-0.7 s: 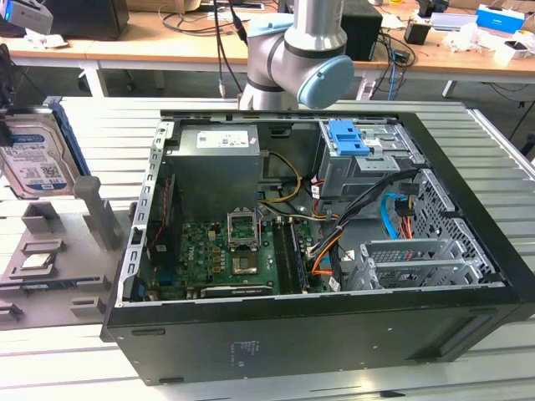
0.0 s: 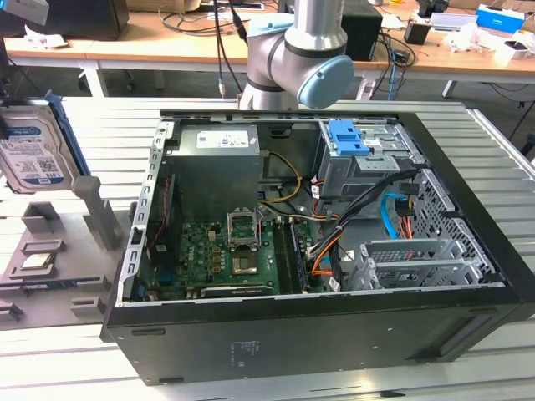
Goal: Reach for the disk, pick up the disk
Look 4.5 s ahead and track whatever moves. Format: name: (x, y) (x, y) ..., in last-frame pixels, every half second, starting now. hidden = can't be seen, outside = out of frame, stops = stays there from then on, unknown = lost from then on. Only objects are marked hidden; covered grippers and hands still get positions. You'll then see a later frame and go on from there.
hard disk in blue caddy: (36, 145) (29, 133) (23, 124) (19, 117) (15, 109) (11, 99) (7, 90) (4, 82) (2, 74) (0, 68)

